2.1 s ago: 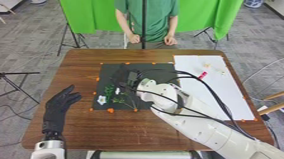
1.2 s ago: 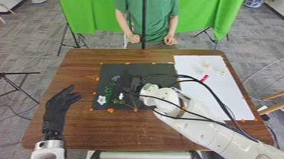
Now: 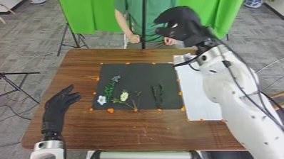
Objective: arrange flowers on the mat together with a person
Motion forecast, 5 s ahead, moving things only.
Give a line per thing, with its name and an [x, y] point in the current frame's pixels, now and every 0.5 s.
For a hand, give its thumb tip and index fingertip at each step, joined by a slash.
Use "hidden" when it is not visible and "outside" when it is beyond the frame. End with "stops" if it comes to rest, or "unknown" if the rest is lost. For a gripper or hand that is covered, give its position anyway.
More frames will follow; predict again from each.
small white flower: hidden [199, 71] [199, 71] [199, 71] [176, 75] [136, 82] [132, 90] stops
right black-gloved robot hand: [156, 31]/[154, 22] [264, 37]/[252, 19] [268, 77]/[246, 59] [267, 92]/[241, 74] [265, 92]/[240, 74] [264, 92]/[240, 75] [267, 91]/[242, 75] [269, 89]/[245, 72] [251, 88]/[239, 70] [209, 76]/[216, 67] [218, 74]/[228, 64]
human hand on the left: [139, 37]/[138, 41] [138, 36]/[138, 41] [142, 43]/[142, 48] [175, 63]/[181, 61] [174, 77]/[179, 74] [134, 81]/[134, 84] [128, 78]/[130, 81] [136, 49]/[137, 54] [140, 38]/[140, 42] stops

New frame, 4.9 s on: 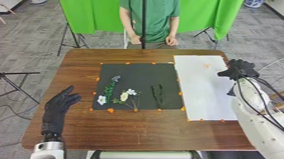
white flower with dark centre: [221, 72] hidden hidden hidden [188, 52] [176, 63] [164, 74] [155, 82] [156, 81] [157, 81] [159, 87]
right black-gloved robot hand: [218, 74]/[229, 63] [218, 75]/[225, 67] [215, 73]/[218, 68] [201, 61]/[204, 56] [188, 54]/[189, 49] [176, 65]/[177, 60] [165, 76]/[164, 71] [156, 85]/[155, 80] [157, 83]/[155, 79] stops

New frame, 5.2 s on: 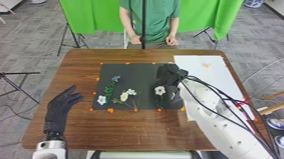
small peach flower: [207, 65] [207, 65] [207, 65] [207, 65] [207, 65] [201, 68] [177, 83] [168, 94] stops
right black-gloved robot hand: [158, 83]/[157, 77] [201, 85]/[188, 73] [244, 86]/[218, 70] [252, 97]/[227, 80] [250, 95]/[225, 78] [246, 93]/[221, 77] [247, 93]/[222, 76] [245, 92]/[220, 75] [245, 93]/[220, 77] [245, 95]/[220, 78] [245, 96]/[220, 79]
human hand on the left: [140, 38]/[140, 42] [140, 38]/[140, 42] [141, 38]/[141, 42] [155, 36]/[155, 41] [184, 44]/[186, 48] [200, 67]/[203, 70] [176, 82]/[178, 85] [166, 89]/[169, 95] [157, 70]/[159, 76] [148, 51]/[149, 58] [141, 36]/[141, 43]

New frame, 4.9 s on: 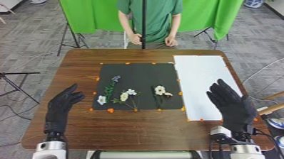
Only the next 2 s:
right black-gloved robot hand: [245, 96]/[220, 79] [245, 96]/[219, 79] [245, 96]/[219, 80] [243, 93]/[217, 78] [242, 91]/[217, 76]
human hand on the right: [166, 41]/[168, 45] [166, 41]/[168, 45] [177, 45]/[180, 48] outside outside

